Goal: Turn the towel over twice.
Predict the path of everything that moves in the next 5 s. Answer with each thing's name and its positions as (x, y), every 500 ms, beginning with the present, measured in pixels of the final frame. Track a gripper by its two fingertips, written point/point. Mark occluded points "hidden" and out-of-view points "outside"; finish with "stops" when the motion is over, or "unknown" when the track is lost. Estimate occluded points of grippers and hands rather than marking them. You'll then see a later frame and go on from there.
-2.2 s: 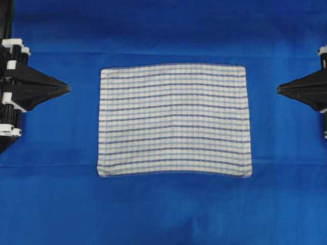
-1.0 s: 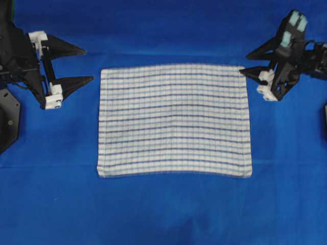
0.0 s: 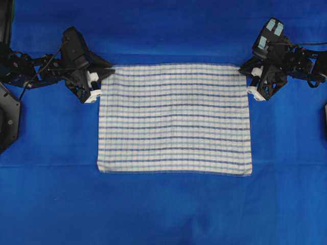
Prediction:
blue-striped white towel: (174, 118) (174, 115) (172, 58) (181, 21) (184, 6) (181, 44) (177, 79) (174, 97) (173, 104) stops
robot's left gripper: (109, 68)/(112, 74) (108, 69)/(109, 71) (97, 4)/(99, 6) outside outside (109, 55)/(110, 58) (105, 119)/(105, 121) (105, 148)/(105, 151) (106, 150)/(106, 154) (104, 137)/(105, 163) (89, 88)/(87, 121)
robot's right gripper: (239, 75)/(244, 67) (239, 64)/(244, 56) (258, 12)/(265, 5) outside outside (259, 74)/(264, 66) (251, 128)/(255, 121) (246, 154)/(249, 146) (245, 156)/(248, 148) (240, 163)/(246, 136) (260, 111)/(264, 76)

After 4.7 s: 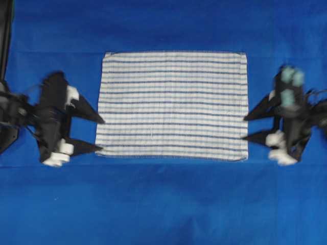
blue-striped white towel: (173, 105) (173, 105) (173, 105) (173, 105) (173, 105) (173, 105) (173, 100) (177, 73) (182, 30) (184, 12) (183, 8)
robot's left gripper: (105, 123)/(102, 153) (70, 72)/(70, 105) (61, 69)/(62, 102) (83, 57)/(90, 86) (106, 46)/(116, 69) (107, 42)/(117, 59) (113, 51)/(114, 53) (113, 25)/(114, 27) outside outside outside
robot's right gripper: (243, 148)/(246, 117) (272, 98)/(277, 61) (274, 96)/(279, 61) (254, 71)/(266, 44) (242, 63)/(257, 41) (233, 64)/(246, 44) (238, 58)/(242, 51) (247, 26)/(252, 20) outside outside outside

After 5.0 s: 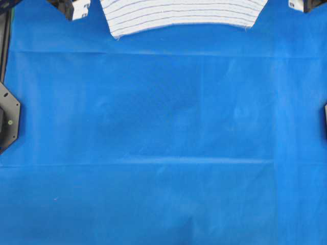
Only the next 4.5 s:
blue-striped white towel: (183, 8) (185, 43) (181, 77) (179, 89) (177, 101) (176, 105) stops
robot's left gripper: outside (110, 39)/(111, 43) (111, 116)/(111, 119) (105, 150)/(105, 153) (106, 149)/(106, 155) (109, 136)/(105, 165) (111, 91)/(108, 126) (90, 47)/(92, 85) (83, 47)/(86, 85) (41, 56)/(44, 93)
robot's right gripper: outside (266, 42)/(272, 34) (250, 117)/(255, 109) (247, 151)/(252, 144) (245, 153)/(251, 144) (237, 151)/(252, 123) (251, 110)/(263, 72) (282, 82)/(297, 42) (287, 78)/(301, 39) (307, 74)/(320, 39)

